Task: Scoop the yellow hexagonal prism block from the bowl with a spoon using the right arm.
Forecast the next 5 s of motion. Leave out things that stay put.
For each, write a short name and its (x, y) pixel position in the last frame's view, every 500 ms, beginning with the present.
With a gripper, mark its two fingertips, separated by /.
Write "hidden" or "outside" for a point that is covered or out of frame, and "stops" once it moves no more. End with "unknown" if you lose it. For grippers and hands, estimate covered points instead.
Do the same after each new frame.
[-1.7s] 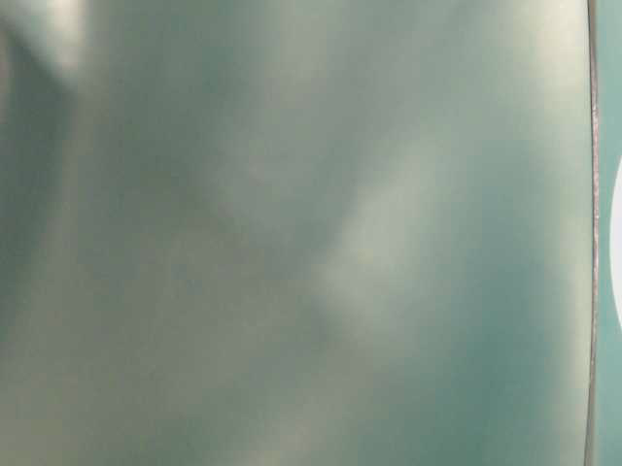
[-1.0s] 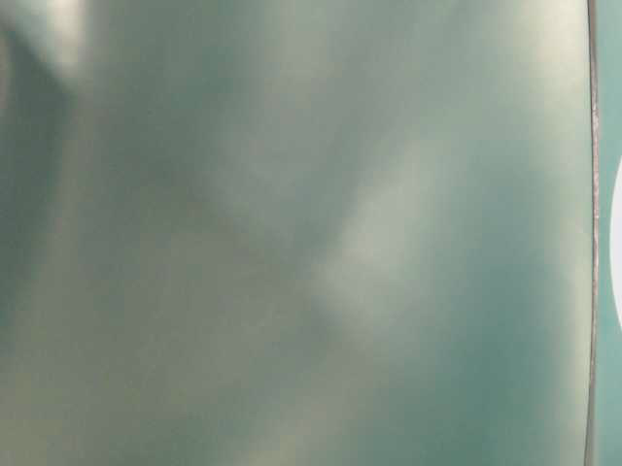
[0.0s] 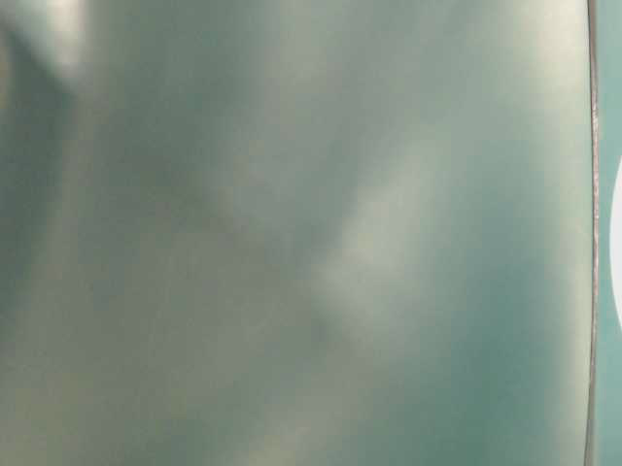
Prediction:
robot's right gripper: outside/(470, 1) outside outside outside outside outside outside outside outside outside outside

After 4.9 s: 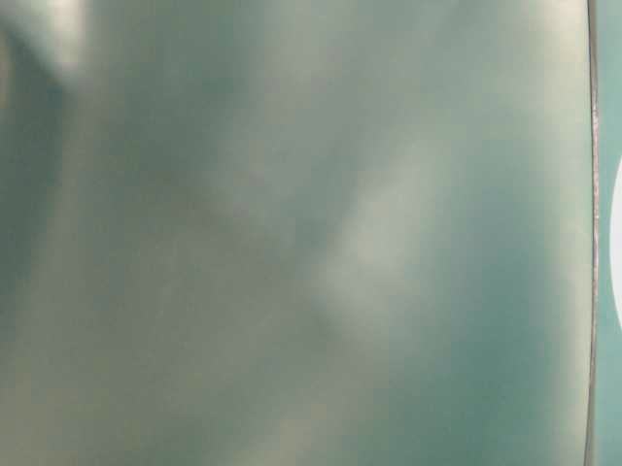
red plastic spoon: hidden hidden hidden hidden hidden hidden hidden (599, 99) (612, 103) (618, 102) (618, 127)
robot's right gripper: outside outside outside outside outside outside outside (541, 16)/(541, 36) (575, 90)/(570, 96) outside outside

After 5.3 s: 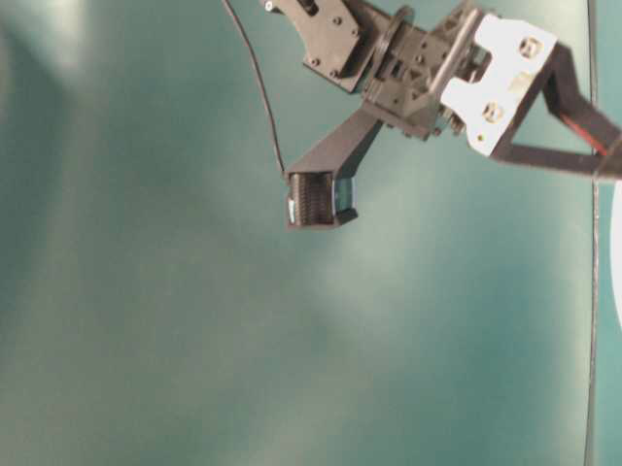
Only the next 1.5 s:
red plastic spoon: (618, 158) (618, 205) (614, 225) (535, 243)
robot's right gripper: outside/(620, 182) (612, 224)/(596, 216) (587, 237)/(575, 227) (508, 205)/(503, 199)

